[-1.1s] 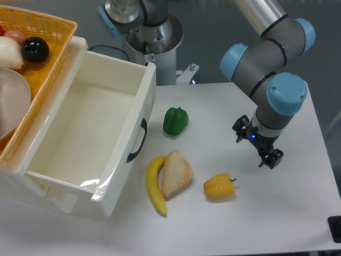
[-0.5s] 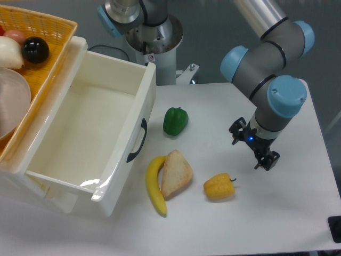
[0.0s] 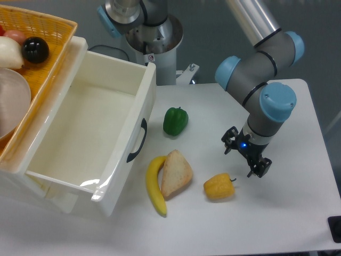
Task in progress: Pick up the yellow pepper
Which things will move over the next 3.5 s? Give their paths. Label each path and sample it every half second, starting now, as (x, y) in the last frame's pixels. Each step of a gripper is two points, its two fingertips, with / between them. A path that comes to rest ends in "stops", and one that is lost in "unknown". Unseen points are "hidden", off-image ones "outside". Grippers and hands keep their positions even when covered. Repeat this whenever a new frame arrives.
yellow bell pepper: (219, 187) (219, 187) (219, 187) (219, 187) (219, 187) (220, 187) (228, 183) (239, 166)
gripper: (249, 174)/(228, 153) (246, 185)/(224, 164) (234, 193)/(216, 170) (229, 195)/(213, 171) (228, 194)/(216, 175) (225, 190)/(220, 182) (238, 188)/(232, 181) (249, 165)/(243, 159)

